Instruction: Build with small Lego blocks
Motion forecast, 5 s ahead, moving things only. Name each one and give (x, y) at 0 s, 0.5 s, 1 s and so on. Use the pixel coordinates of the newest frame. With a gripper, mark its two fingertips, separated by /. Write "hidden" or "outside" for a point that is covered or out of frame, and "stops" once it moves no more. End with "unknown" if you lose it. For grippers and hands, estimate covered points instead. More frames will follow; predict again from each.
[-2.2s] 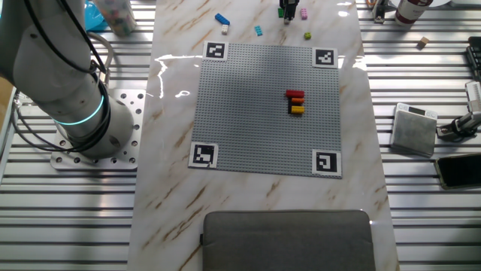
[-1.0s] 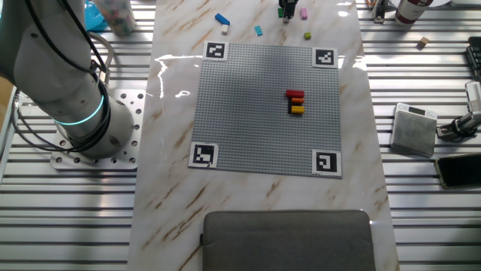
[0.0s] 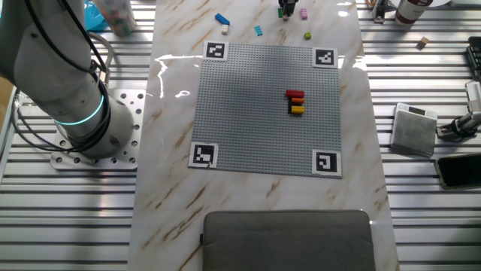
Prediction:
green Lego brick: (283, 13) (285, 12) (286, 12) (291, 14) (297, 17) (299, 17) (301, 17) (304, 27) (310, 43) (312, 54) (312, 54)
gripper: (283, 7)/(285, 17) (283, 9)/(285, 16) (284, 9)/(286, 16) (291, 9)/(294, 16) (299, 14)/(303, 21) (299, 14)/(304, 21) (299, 14)/(304, 21) (303, 22)/(308, 30) (308, 40)/(315, 46) (308, 50)/(316, 56) (309, 49)/(316, 55)

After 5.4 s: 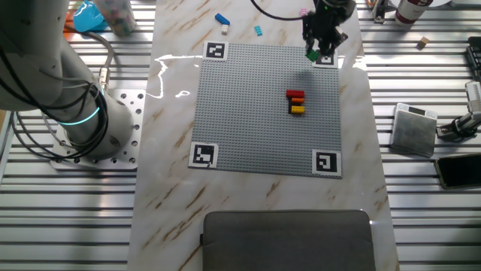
green Lego brick: (313, 55) (311, 66) (310, 77) (309, 86) (309, 86) (308, 87) (306, 87) (303, 88) (301, 90) (300, 92) (298, 94)
gripper: (309, 51)/(317, 57) (310, 67)/(319, 72) (309, 80)/(318, 84) (304, 83)/(314, 87) (304, 83)/(314, 87) (304, 83)/(313, 87) (302, 84)/(312, 87) (295, 87)/(306, 89) (293, 89)/(304, 90) stops

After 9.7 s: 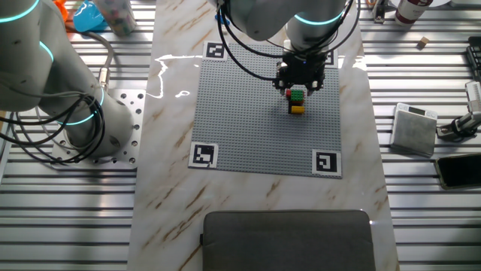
gripper: (285, 92)/(306, 93) (288, 95)/(305, 96) (294, 96)/(299, 97) (296, 100)/(296, 100) stops

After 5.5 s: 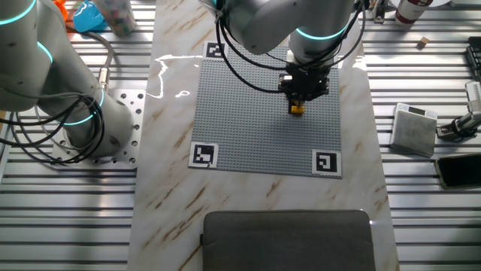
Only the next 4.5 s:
gripper: (299, 102)/(299, 102) (300, 102)/(300, 102) (304, 92)/(304, 92) (305, 90)/(305, 90) (305, 91)/(305, 91) (304, 92)/(304, 92) (303, 93)/(303, 93) stops

